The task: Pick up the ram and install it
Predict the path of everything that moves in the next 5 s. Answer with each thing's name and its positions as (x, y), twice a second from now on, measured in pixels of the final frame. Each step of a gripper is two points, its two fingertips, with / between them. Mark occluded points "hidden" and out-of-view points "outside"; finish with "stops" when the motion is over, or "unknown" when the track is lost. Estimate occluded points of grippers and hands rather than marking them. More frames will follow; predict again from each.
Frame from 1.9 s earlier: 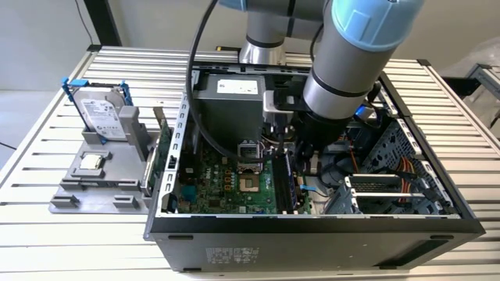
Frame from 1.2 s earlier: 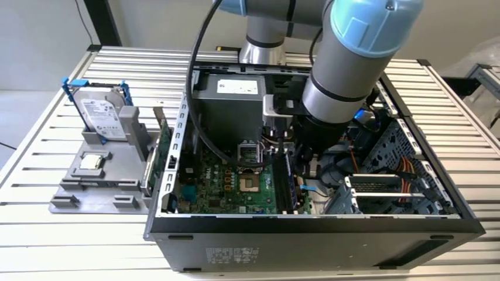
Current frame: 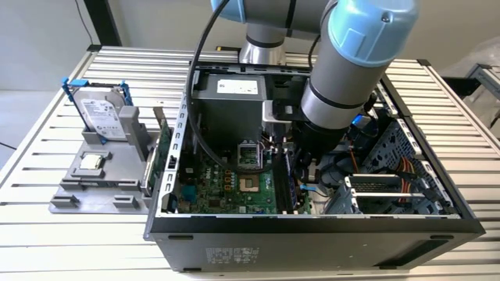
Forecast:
gripper: (294, 175)/(294, 175) (294, 175)/(294, 175) (294, 176)/(294, 176) (294, 176)/(294, 176) (294, 177)/(294, 177) (293, 177)/(293, 177) (293, 178)/(293, 178) (294, 177)/(294, 177) (296, 171)/(296, 171) (298, 165)/(298, 165) (299, 163)/(299, 163)

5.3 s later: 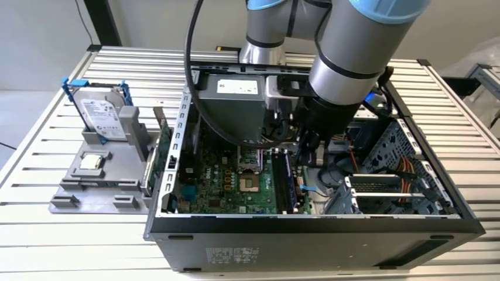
gripper: (299, 162)/(299, 162) (300, 161)/(300, 161) (301, 157)/(301, 157) (302, 155)/(302, 155) (303, 152)/(303, 152) (305, 148)/(305, 148) (306, 145)/(306, 145) (307, 143)/(307, 143) (308, 140)/(308, 140) stops

